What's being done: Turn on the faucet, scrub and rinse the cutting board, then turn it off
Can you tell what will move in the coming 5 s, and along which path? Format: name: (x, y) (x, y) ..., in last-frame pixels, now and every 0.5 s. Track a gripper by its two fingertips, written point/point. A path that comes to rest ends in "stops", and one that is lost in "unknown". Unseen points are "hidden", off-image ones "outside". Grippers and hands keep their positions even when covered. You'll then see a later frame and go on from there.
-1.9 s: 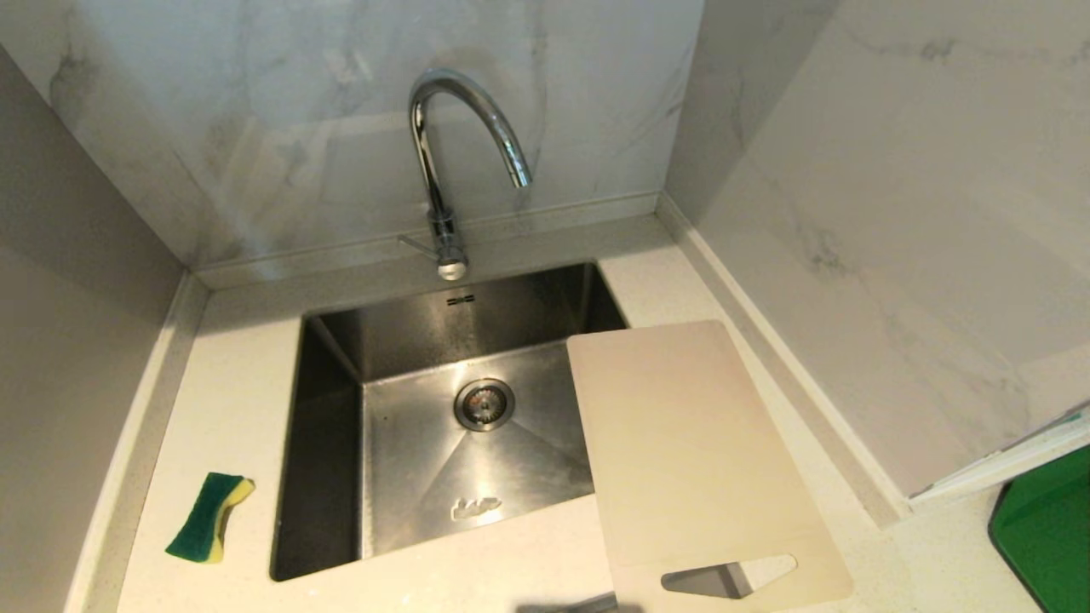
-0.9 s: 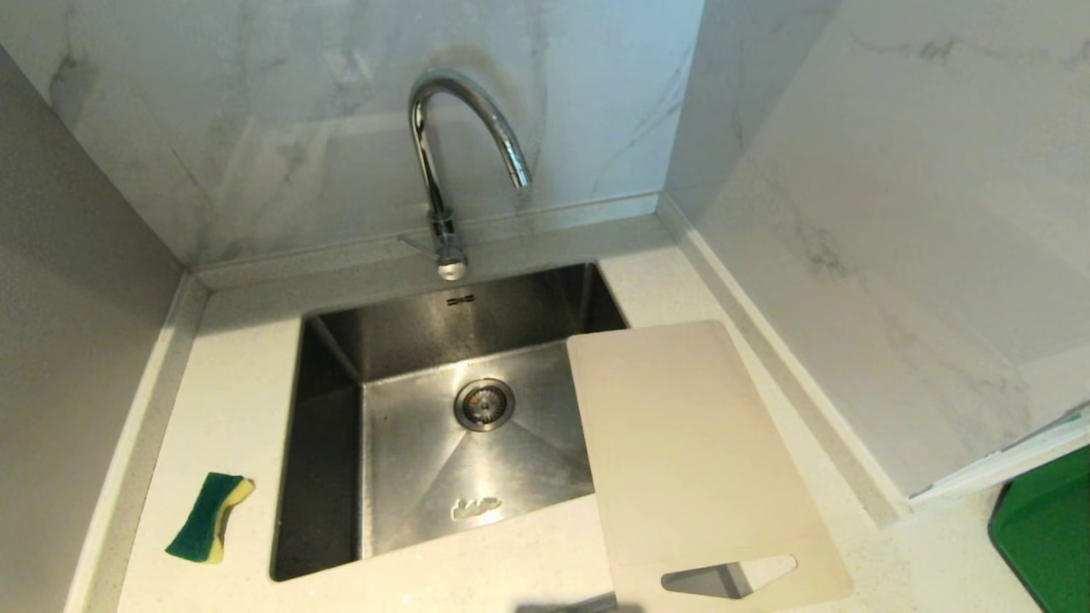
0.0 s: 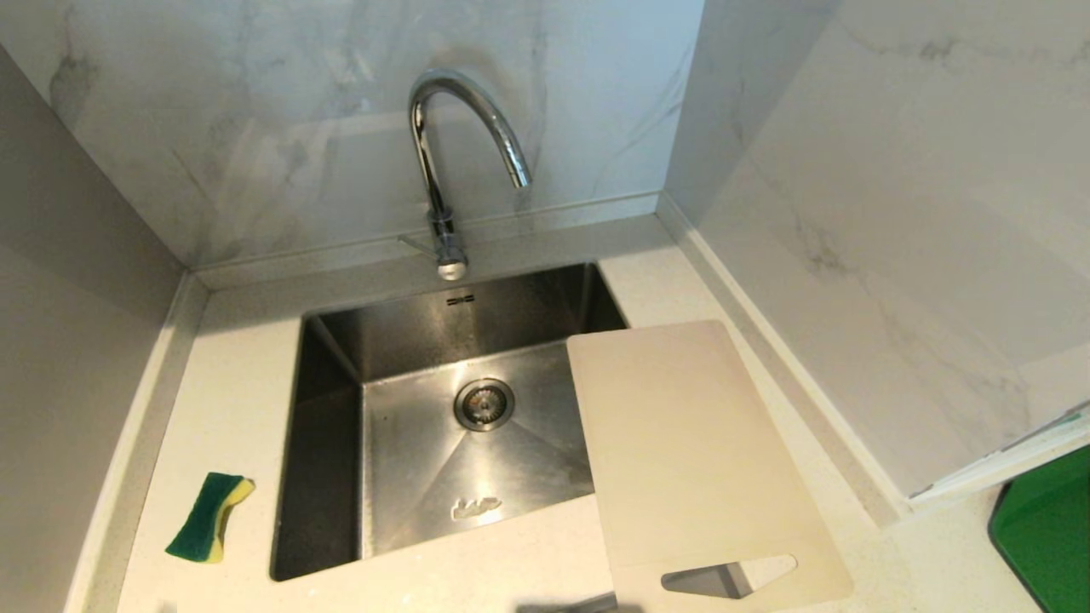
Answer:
robot's left gripper: outside outside outside (19, 94)/(21, 94) (196, 72)/(198, 71) (322, 136)/(323, 135) (369, 188)/(370, 188) (384, 210)/(385, 210) (391, 208)/(392, 208) (371, 222)/(410, 208) (348, 224)/(409, 196)

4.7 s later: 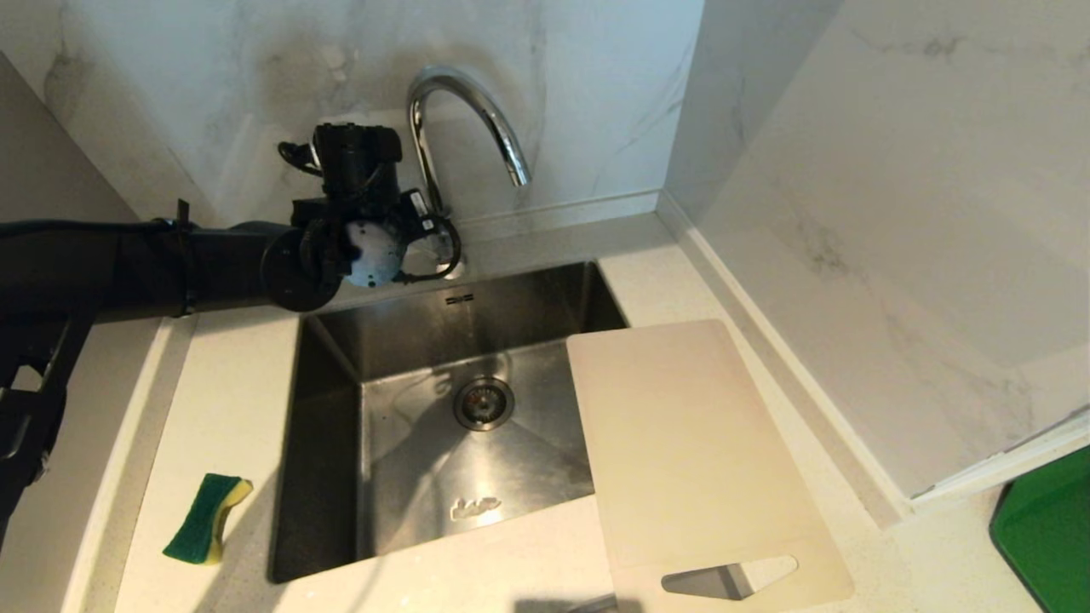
robot's left gripper: (364, 223)/(413, 204) (339, 225)/(403, 192) (351, 253)/(413, 210) (361, 274)/(420, 228) (376, 278)/(428, 227) (379, 285)/(429, 234) (386, 287)/(435, 238) (383, 292)/(431, 245) (375, 293)/(422, 247) (375, 294)/(422, 248) (385, 301)/(435, 255)

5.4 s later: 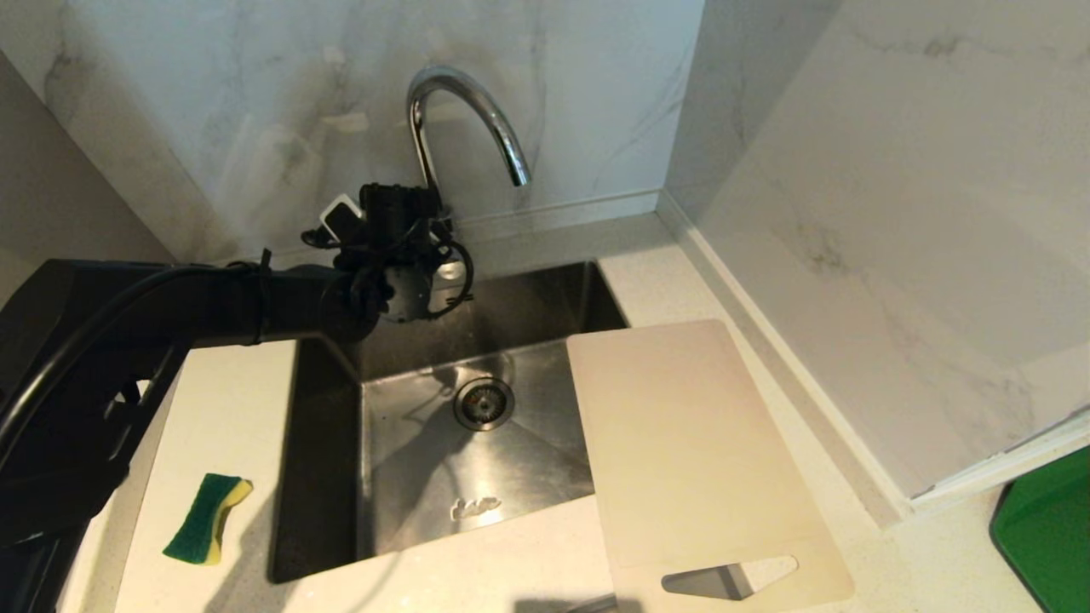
robot's left gripper: (387, 280)/(436, 230) (373, 277)/(422, 225) (376, 288)/(425, 238) (365, 292)/(413, 244) (377, 296)/(427, 248) (387, 301)/(436, 253) (380, 286)/(426, 234) (374, 282)/(423, 235) (364, 287)/(413, 241) (365, 297)/(414, 251) (374, 313)/(419, 262)

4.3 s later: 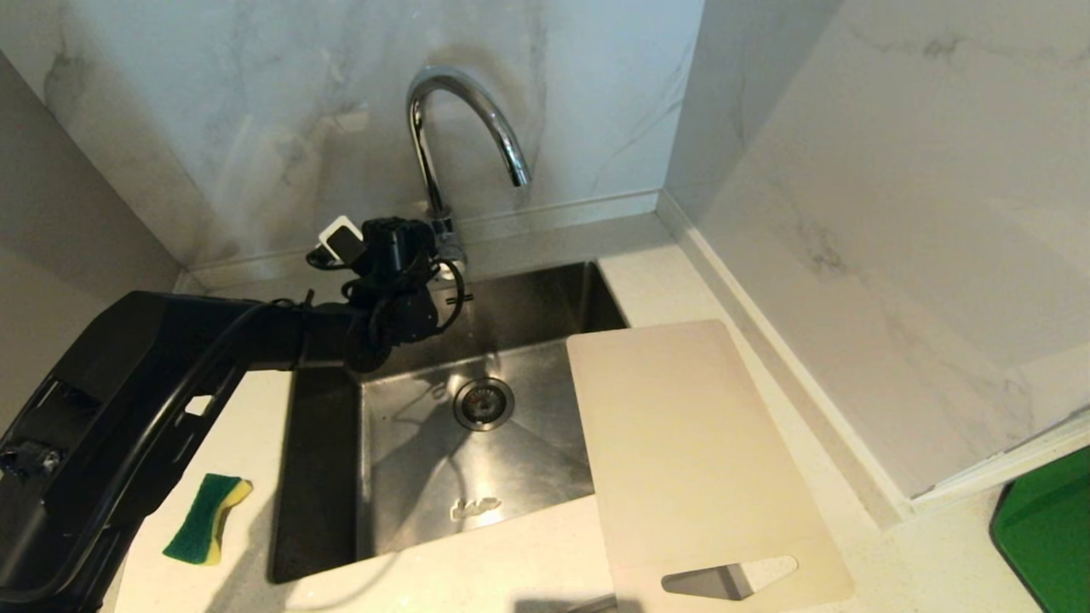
robot's left gripper: (365, 290)/(414, 243) (373, 315)/(418, 264) (379, 310)/(425, 259) (384, 275)/(433, 218) (332, 224)/(395, 163) (272, 215)/(314, 186) (208, 287)/(211, 286) (181, 397)/(183, 397) (185, 475)/(187, 474) (192, 507)/(194, 507) (177, 515)/(211, 509)

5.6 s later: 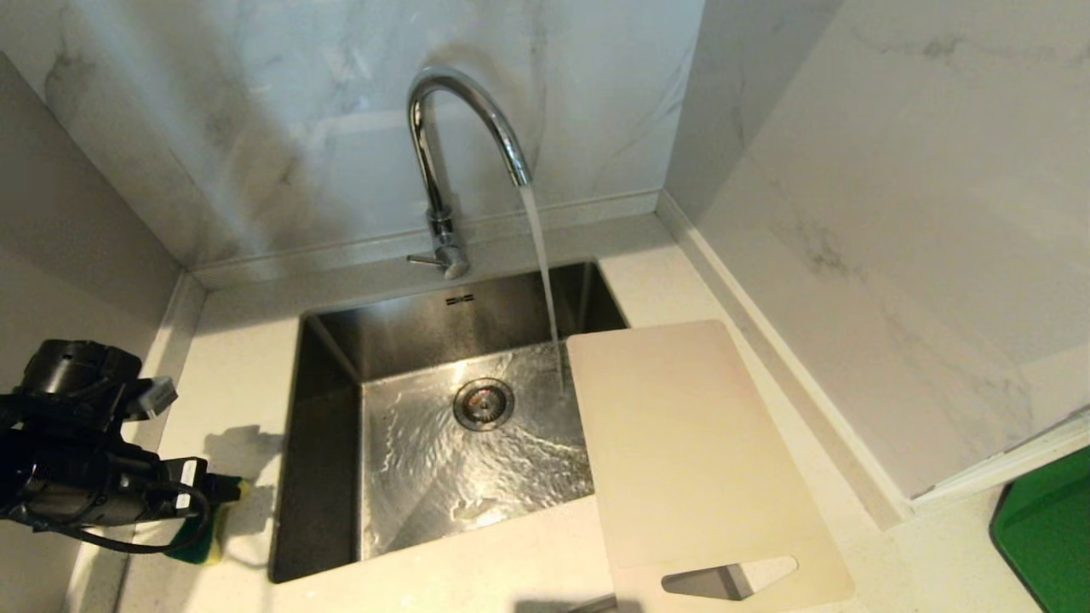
green and yellow sponge: (209, 518) (209, 518) (209, 518) (208, 518) (208, 518) (203, 517) (202, 503) (191, 483) (160, 450) (100, 438) (73, 450)
robot's left gripper: (155, 508)/(233, 497) (163, 514)/(248, 498) (174, 512)/(259, 495) (165, 510)/(250, 492) (171, 510)/(253, 492) (209, 497)/(242, 491) (231, 481)/(234, 480) (212, 444)/(215, 444) (180, 415)/(183, 414) (117, 398)/(120, 397) (75, 409)/(78, 407)

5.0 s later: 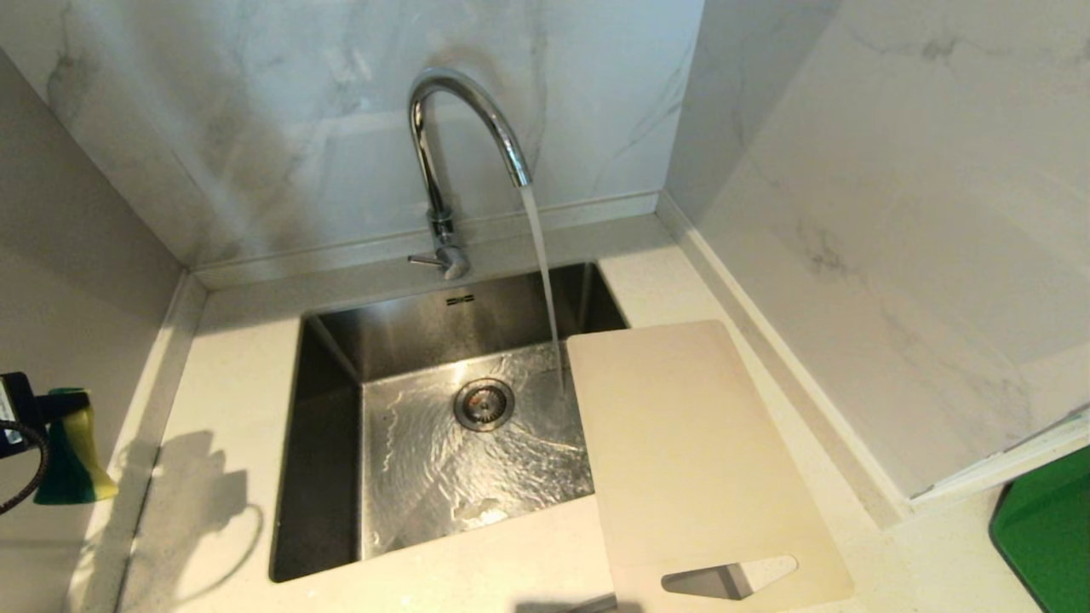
green and yellow sponge: (73, 450) (46, 473) (20, 512) (2, 551) (5, 583) (22, 600) hidden hidden hidden hidden hidden
robot's left gripper: (75, 409)/(78, 407) (40, 427)/(43, 426) (7, 453)/(10, 452) outside outside (28, 584)/(31, 585) outside outside outside outside outside

